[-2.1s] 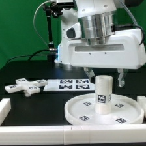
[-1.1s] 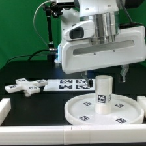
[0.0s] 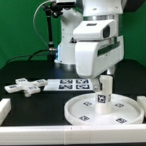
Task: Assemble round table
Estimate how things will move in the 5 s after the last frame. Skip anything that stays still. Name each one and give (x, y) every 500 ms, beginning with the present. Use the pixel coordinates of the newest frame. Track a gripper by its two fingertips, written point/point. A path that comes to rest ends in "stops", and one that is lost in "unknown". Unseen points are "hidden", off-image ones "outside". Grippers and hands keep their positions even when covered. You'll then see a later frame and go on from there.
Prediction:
gripper: (99, 90)/(109, 82) (106, 90)/(106, 81) (113, 92)/(104, 83) (111, 93)/(97, 85) (107, 92)/(99, 86) (105, 92)/(101, 86) (102, 91)/(104, 86) (98, 91)/(108, 86) (97, 90)/(110, 87) (96, 89)/(112, 88) (96, 88)/(113, 89)

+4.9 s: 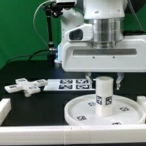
gripper: (96, 89)/(113, 89) (97, 88)/(113, 89) (88, 83)/(114, 82) (86, 77)/(111, 76) (56, 74)/(80, 71) (49, 74)/(72, 72) (28, 73)/(51, 72) (24, 73)/(46, 73) (14, 75)/(35, 75) (12, 78)/(32, 79) (14, 81)/(35, 81)

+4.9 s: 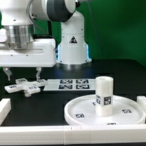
white cross-shaped table base: (26, 86) (26, 86) (26, 86) (26, 86) (26, 86) (27, 86) (27, 86) (27, 86) (36, 81) (47, 76) (63, 68)
gripper: (13, 80)/(34, 81) (14, 81)/(35, 82) (15, 82)/(35, 82) (16, 82)/(35, 82) (16, 82)/(36, 82) (17, 84)/(37, 84) (18, 85)/(37, 85) (17, 85)/(37, 85) (20, 86)/(33, 86) (42, 73)/(56, 73) (58, 65)/(74, 64)

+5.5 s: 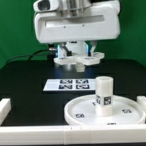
white round tabletop: (105, 112) (105, 112) (105, 112) (105, 112) (105, 112) (105, 112) (105, 112) (104, 111) (103, 110) (103, 111) (103, 112)
white cylindrical table leg: (104, 96) (104, 96) (104, 96) (104, 96) (104, 96) (104, 96) (104, 96) (103, 96) (102, 94) (102, 95) (102, 96)
white cross-shaped table base: (79, 60) (88, 58) (96, 59) (102, 64) (103, 66) (102, 67) (103, 67) (103, 69) (102, 71) (102, 74) (102, 74)
gripper: (70, 59)/(87, 58) (76, 58)/(93, 57) (86, 58)/(104, 57) (94, 62)/(113, 61) (93, 66)/(111, 65) (94, 66)/(112, 65) (94, 66)/(112, 65) (93, 66)/(111, 65) (93, 70)/(111, 69) (93, 73)/(111, 72) (93, 73)/(111, 72)

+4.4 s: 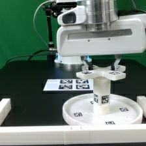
white cross-shaped table base: (102, 74) (102, 74) (102, 74) (104, 73) (106, 73) (106, 74) (105, 74) stops
gripper: (93, 72)/(111, 71) (93, 73)/(111, 72) (93, 72)/(111, 72) (98, 71)/(112, 74) (102, 71)/(108, 75) (105, 71)/(106, 76) (108, 71)/(103, 76) (109, 68)/(104, 74) (111, 62)/(108, 67) (107, 62)/(119, 66) (102, 64)/(123, 65)

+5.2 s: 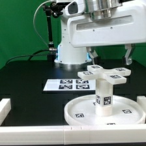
gripper: (99, 64)/(124, 64) (97, 65)/(126, 63) (95, 66)/(120, 62) (94, 67)/(114, 62) (101, 69)/(109, 63) (101, 71)/(109, 65) (100, 76)/(108, 69) (99, 79)/(107, 71) (100, 78)/(106, 72) (98, 77)/(108, 73) (96, 76)/(112, 74)

